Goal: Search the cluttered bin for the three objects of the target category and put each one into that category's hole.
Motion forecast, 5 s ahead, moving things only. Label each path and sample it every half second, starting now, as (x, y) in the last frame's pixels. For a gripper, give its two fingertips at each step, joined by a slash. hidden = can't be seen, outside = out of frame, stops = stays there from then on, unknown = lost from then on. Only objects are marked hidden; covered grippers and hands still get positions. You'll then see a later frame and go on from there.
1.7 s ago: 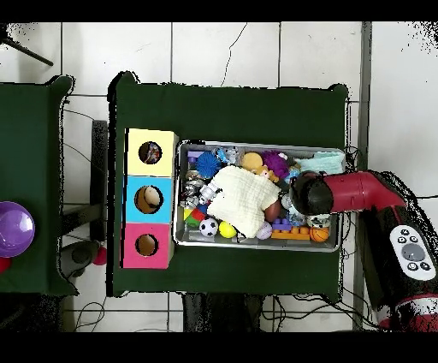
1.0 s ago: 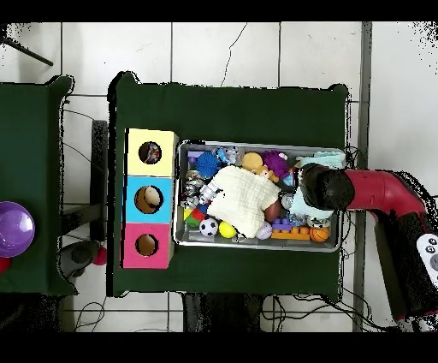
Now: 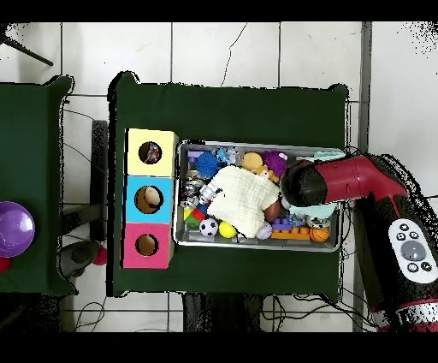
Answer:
light blue cloth: (317, 184) (317, 184) (319, 184) (320, 185) (320, 185) (311, 183) (288, 177) (265, 172) (257, 173) stops
gripper: (300, 168)/(313, 164) (305, 172)/(317, 168) (318, 174)/(331, 170) (320, 172)/(332, 168) (325, 173)/(327, 172) (315, 172)/(315, 172) (281, 163)/(281, 163) (253, 165)/(253, 165) (230, 173)/(242, 172) (241, 181)/(254, 177) (274, 182)/(290, 177)

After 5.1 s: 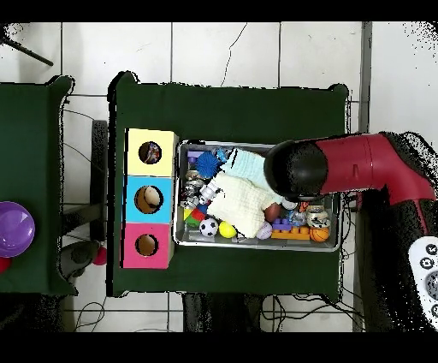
gripper: (292, 171)/(308, 166) (315, 143)/(328, 136) (308, 161)/(320, 154) (303, 173)/(315, 168) (317, 172)/(330, 167) (331, 170)/(345, 166) (323, 176)/(336, 172) (316, 175)/(329, 172) (309, 180)/(322, 178) (307, 183)/(319, 182) (306, 178)/(319, 176)

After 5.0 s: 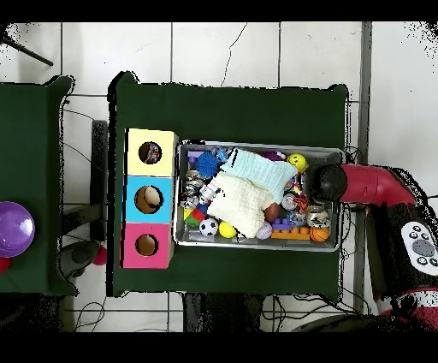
colorful polka-dot wrapper: (300, 186) (299, 186) (298, 185) (297, 186) (296, 189) (297, 193) (296, 195) (303, 188) (279, 178) (231, 163) (174, 163)
gripper: (306, 179)/(319, 177) (299, 175)/(311, 173) (300, 175)/(312, 175) (298, 177)/(310, 177) (296, 185)/(304, 185) (300, 187)/(300, 187) (301, 184)/(301, 184) (319, 177)/(319, 177) (289, 162)/(289, 162) (237, 147)/(237, 147) (182, 147)/(182, 147)

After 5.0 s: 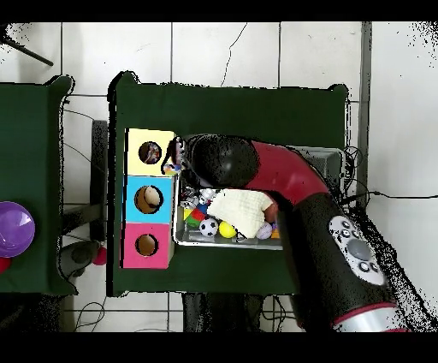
colorful polka-dot wrapper: (174, 163) (135, 173) hidden (170, 140) (170, 136) (168, 136) (162, 140) (154, 145) hidden hidden hidden
gripper: (182, 147)/(182, 147) (143, 158)/(143, 158) (154, 155)/(154, 155) (176, 139)/(176, 139) (178, 133)/(178, 133) (177, 131)/(177, 131) (167, 138)/(167, 138) (158, 141)/(158, 141) (156, 150)/(156, 150) (158, 151)/(158, 151) (159, 147)/(159, 147)

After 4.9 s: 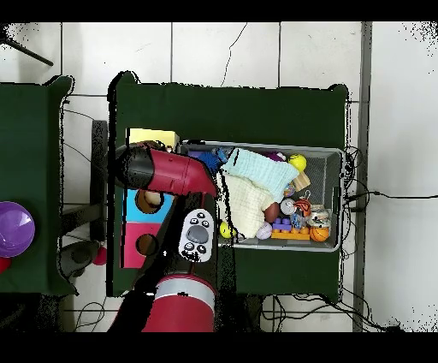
gripper: (159, 148)/(159, 148) (162, 138)/(162, 138) (161, 138)/(162, 139) (161, 141)/(162, 141) (155, 153)/(159, 154) (163, 150)/(163, 150) (170, 146)/(170, 146) (181, 144)/(181, 144) (190, 137)/(205, 142) (200, 150)/(200, 150) (186, 158)/(186, 158)

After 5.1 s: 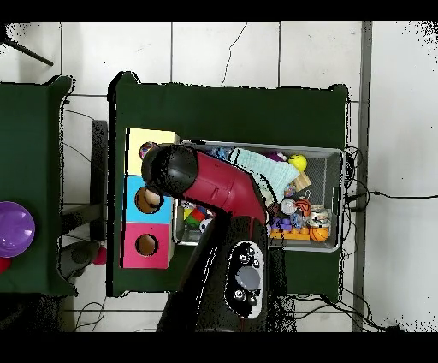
gripper: (182, 160)/(182, 160) (169, 166)/(169, 166) (169, 170)/(169, 170) (170, 173)/(170, 173) (170, 172)/(170, 172) (166, 170)/(166, 170) (160, 168)/(160, 168) (158, 167)/(158, 167) (158, 156)/(158, 156) (159, 147)/(159, 147) (159, 145)/(159, 145)

